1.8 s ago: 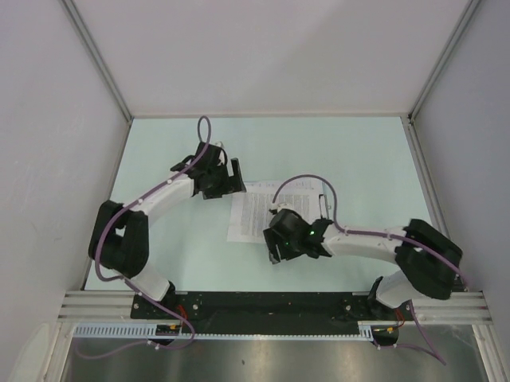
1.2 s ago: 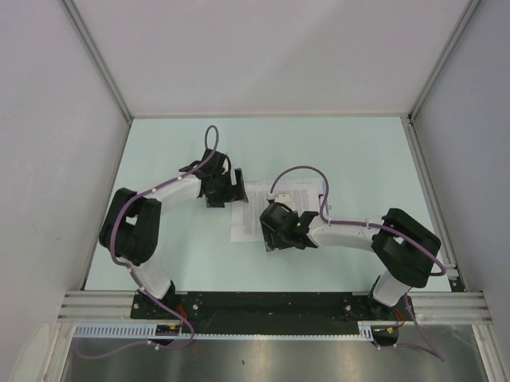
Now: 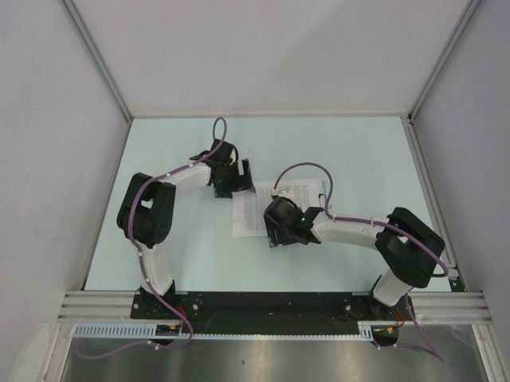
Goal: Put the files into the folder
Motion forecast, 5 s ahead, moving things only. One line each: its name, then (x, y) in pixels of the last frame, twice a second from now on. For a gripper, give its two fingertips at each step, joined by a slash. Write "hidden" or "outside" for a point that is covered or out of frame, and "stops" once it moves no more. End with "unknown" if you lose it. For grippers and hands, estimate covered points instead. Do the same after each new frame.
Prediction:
robot's left gripper: (232, 196)/(254, 190) (238, 184)/(261, 181) (271, 209)/(288, 209) stops
robot's right gripper: (272, 241)/(291, 237) (317, 195)/(336, 198) (322, 202)/(328, 203) (319, 204)/(322, 204) (318, 201)/(332, 202) (321, 204)/(334, 205) (321, 203)/(331, 204) (320, 203)/(330, 204) (319, 203)/(329, 203) (319, 203)/(328, 204) (324, 203)/(325, 203)

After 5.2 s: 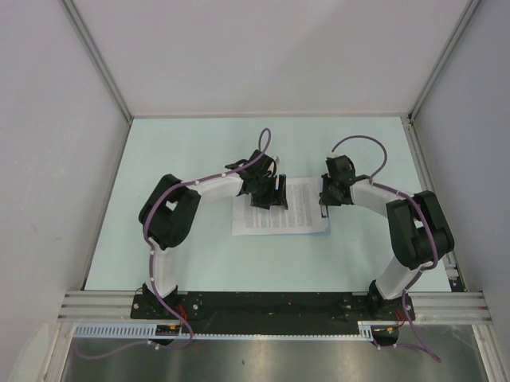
robot's left gripper: (268, 207)/(286, 207) (268, 207)/(287, 206) (265, 194)/(288, 194) (218, 197)/(243, 192) (222, 208)/(244, 203) (230, 206)/(253, 203) (214, 186)/(240, 184) (259, 189)/(283, 188) (267, 204)/(289, 204) (272, 202)/(294, 201) (271, 202)/(295, 202)

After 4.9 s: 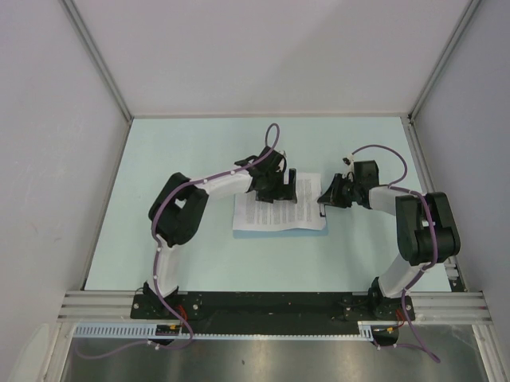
robot's left gripper: (273, 201)/(296, 201) (272, 194)/(296, 195) (291, 195)/(312, 193) (294, 202)/(313, 198) (295, 201)/(315, 197) (298, 193)/(320, 189) (247, 184)/(274, 182) (219, 199)/(245, 196) (228, 201)/(253, 201) (234, 205)/(259, 205) (235, 205)/(260, 204)

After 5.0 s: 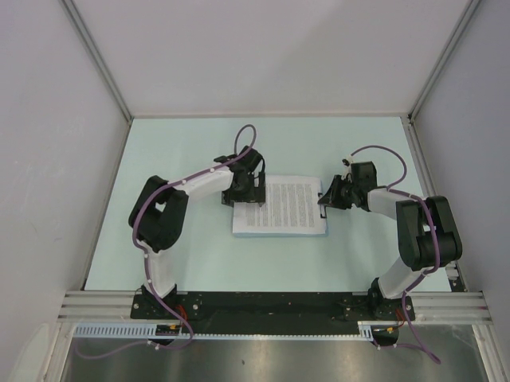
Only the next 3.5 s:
printed white paper sheets: (279, 205) (280, 208) (280, 208) (280, 208) (280, 208) (267, 182) (261, 171) (260, 170)
light blue clipboard folder: (280, 208) (281, 210) (282, 210) (282, 210) (282, 210) (268, 182) (263, 171) (261, 170)
robot's left gripper: (235, 205)/(260, 204) (236, 208)/(261, 206) (224, 191)/(250, 190) (218, 198)/(245, 197) (219, 202)/(244, 202) (220, 199)/(245, 198) (215, 198)/(241, 197) (198, 176)/(222, 178)
robot's right gripper: (321, 203)/(324, 204) (318, 202)/(326, 204) (316, 199)/(337, 201) (294, 241)/(315, 242) (296, 238)/(315, 240) (294, 188)/(312, 191) (278, 154)/(299, 155) (305, 174)/(334, 170)

